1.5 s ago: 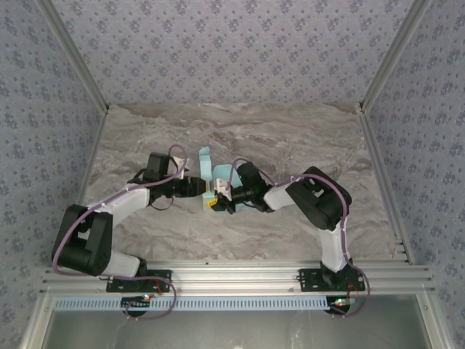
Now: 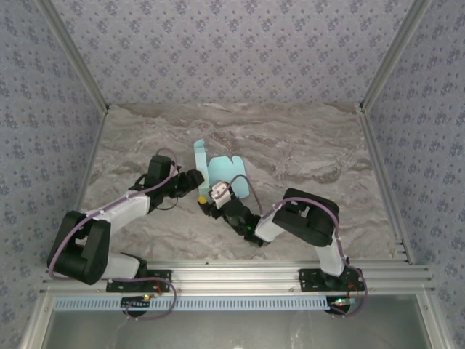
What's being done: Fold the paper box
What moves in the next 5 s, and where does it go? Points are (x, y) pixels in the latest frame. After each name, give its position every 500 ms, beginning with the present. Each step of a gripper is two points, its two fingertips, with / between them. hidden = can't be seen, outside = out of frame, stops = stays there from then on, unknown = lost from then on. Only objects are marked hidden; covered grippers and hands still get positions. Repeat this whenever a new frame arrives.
mint green paper box: (221, 174) (221, 174) (220, 174) (220, 175) (220, 177) (221, 177) (226, 181) (231, 184) (236, 192) (233, 203) (232, 204)
robot's left gripper: (194, 185)/(203, 179) (194, 185)/(202, 179) (193, 185)/(201, 179) (183, 187)/(202, 178) (188, 181)/(208, 177) (190, 190)/(214, 190) (194, 196)/(209, 197) (196, 191)/(206, 194) (203, 192)/(210, 198) (204, 193)/(207, 202) (205, 183)/(210, 202)
robot's right gripper: (201, 195)/(217, 185) (196, 188)/(209, 182) (195, 189)/(205, 184) (202, 210)/(215, 196) (221, 191)/(235, 178) (241, 172)/(255, 161) (248, 171)/(262, 160) (253, 169)/(268, 159) (277, 156)/(294, 151) (261, 172)/(269, 158) (257, 181)/(261, 166)

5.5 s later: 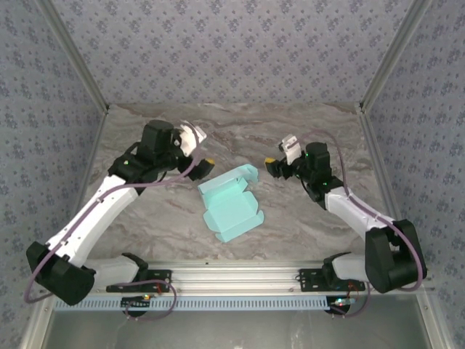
mint green paper box: (230, 204) (230, 204) (230, 204) (231, 205) (233, 206) (234, 209) (232, 212) (230, 216) (231, 215) stops
robot's left gripper: (191, 141)/(211, 162) (218, 160)/(232, 174) (218, 174)/(228, 188) (217, 183)/(225, 195) (218, 185)/(224, 195) (218, 190)/(222, 198) (219, 190)/(222, 199) (219, 192)/(221, 201) (219, 192)/(221, 201) (216, 191)/(220, 199) (214, 190)/(218, 197)
robot's right gripper: (267, 159)/(281, 149) (259, 157)/(272, 156) (247, 168)/(257, 165) (243, 174)/(255, 169) (250, 177)/(258, 174) (260, 167)/(268, 159) (262, 171)/(272, 163) (259, 190)/(262, 174) (248, 197)/(248, 183) (242, 196)/(243, 185) (236, 189)/(239, 182)

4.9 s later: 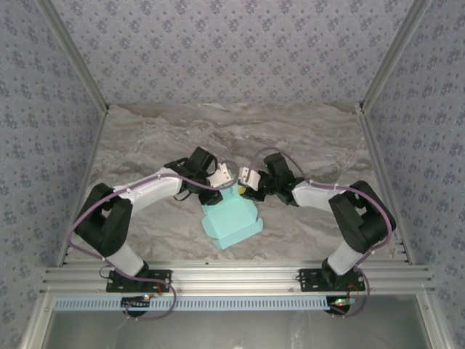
mint green paper box: (231, 213) (233, 208) (235, 203) (234, 200) (239, 197) (242, 199) (241, 201) (241, 200) stops
robot's left gripper: (216, 190)/(220, 198) (214, 187)/(220, 193) (216, 187)/(226, 194) (207, 178)/(222, 191) (195, 186)/(213, 201) (212, 186)/(224, 198) (216, 185)/(225, 194) (215, 184)/(223, 190) (214, 184)/(222, 190) stops
robot's right gripper: (239, 191)/(241, 183) (231, 182)/(236, 175) (230, 174)/(233, 171) (235, 173)/(237, 172) (242, 174)/(243, 173) (240, 175)/(241, 174) (238, 176)/(239, 175) (238, 176)/(241, 174) (237, 174)/(244, 170) (237, 168)/(242, 165) (233, 167)/(239, 165)

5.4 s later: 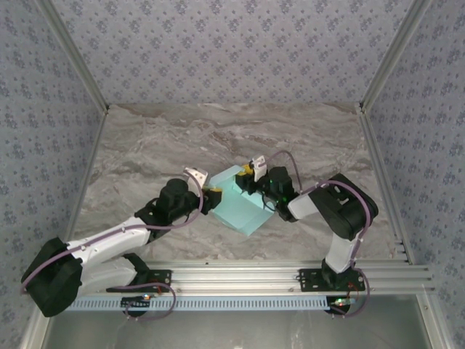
mint green paper box: (240, 199) (238, 199) (238, 198) (235, 198) (232, 198) (232, 199) (232, 202) (225, 217) (221, 223) (219, 226) (217, 226)
robot's left gripper: (212, 185)/(221, 190) (211, 184)/(219, 189) (209, 184)/(218, 189) (208, 184)/(217, 188) (206, 183)/(215, 186) (206, 184)/(215, 187) (210, 177)/(217, 184) (219, 189)/(220, 200) (221, 192)/(221, 203) (219, 195)/(219, 207) (218, 195)/(218, 207)
robot's right gripper: (236, 172)/(241, 168) (235, 180)/(242, 175) (229, 175)/(235, 170) (229, 181)/(236, 176) (227, 178)/(230, 175) (227, 179)/(232, 174) (252, 182)/(257, 170) (250, 206)/(251, 189) (247, 216)/(250, 191) (247, 219)/(249, 193) (248, 223)/(248, 196)

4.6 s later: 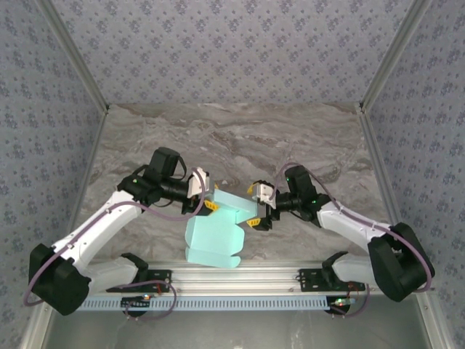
mint green paper box: (218, 227) (217, 226) (220, 220) (219, 222) (218, 224) (217, 226) (217, 224) (218, 222) (221, 212) (225, 192) (229, 173)
robot's left gripper: (219, 196)/(219, 207) (218, 194)/(218, 206) (221, 189)/(221, 201) (221, 189)/(221, 201) (221, 188)/(221, 200) (218, 195)/(218, 207) (220, 193)/(220, 205) (220, 193)/(220, 205) (221, 190)/(223, 200) (211, 167)/(217, 173) (204, 155)/(213, 156)
robot's right gripper: (247, 221)/(248, 194) (247, 221)/(248, 196) (244, 212)/(245, 197) (243, 208)/(245, 197) (241, 206)/(244, 195) (247, 217)/(249, 194) (247, 217)/(248, 200) (247, 212)/(247, 202) (245, 211)/(248, 193) (258, 177)/(278, 166) (265, 172)/(275, 193)

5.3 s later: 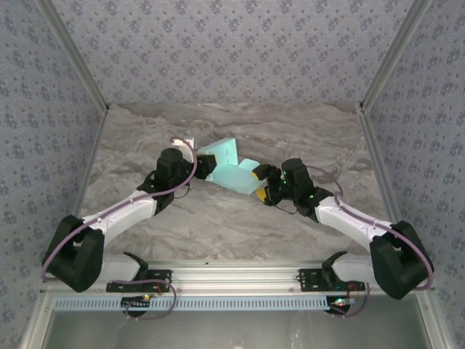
mint green paper box: (230, 169) (232, 171) (243, 174) (244, 189) (244, 189) (243, 188) (243, 187) (239, 185) (237, 184) stops
robot's left gripper: (206, 156)/(214, 156) (200, 166)/(216, 165) (181, 169)/(203, 165) (184, 180)/(204, 179) (199, 181)/(218, 188) (219, 167)/(232, 175) (230, 172)/(236, 177) (226, 172)/(228, 173) (219, 185)/(225, 187) (190, 171)/(206, 174) (208, 170)/(217, 173)
robot's right gripper: (253, 174)/(257, 190) (254, 175)/(254, 175) (262, 166)/(263, 166) (249, 173)/(253, 170) (250, 163)/(263, 157) (267, 195)/(282, 192) (264, 193)/(273, 192) (260, 188)/(265, 187) (249, 171)/(259, 167) (255, 182)/(264, 179) (260, 179)/(262, 179)

